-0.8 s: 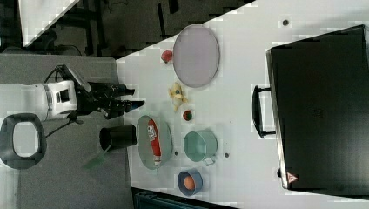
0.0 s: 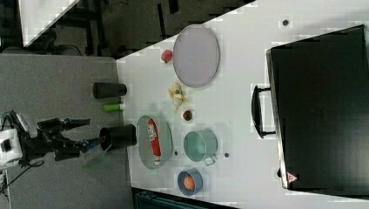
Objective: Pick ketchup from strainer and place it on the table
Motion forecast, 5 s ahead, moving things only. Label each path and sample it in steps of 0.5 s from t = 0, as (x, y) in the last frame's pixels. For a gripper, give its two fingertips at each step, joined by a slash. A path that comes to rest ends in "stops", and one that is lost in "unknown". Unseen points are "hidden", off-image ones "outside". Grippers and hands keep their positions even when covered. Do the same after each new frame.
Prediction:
red ketchup bottle: (154, 140) (154, 140) (154, 140) (154, 140) (154, 140) (154, 140) (154, 141) (148, 141) (129, 144) (125, 139) (147, 124)
black robot gripper: (90, 122)/(105, 139) (91, 134)/(103, 141) (98, 144)/(107, 146) (118, 145)/(126, 145) (144, 140)/(150, 141) (151, 138)/(156, 138) (154, 137)/(158, 137) (148, 138)/(153, 138) (128, 140)/(134, 140) (124, 136)/(130, 136) (147, 121)/(154, 121)

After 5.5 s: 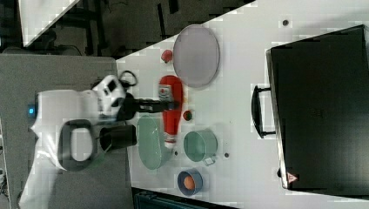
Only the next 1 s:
red ketchup bottle: (171, 109) (190, 118) (202, 124)
black robot gripper: (172, 106)/(179, 105) (192, 115)/(198, 114) (204, 120)/(210, 120)

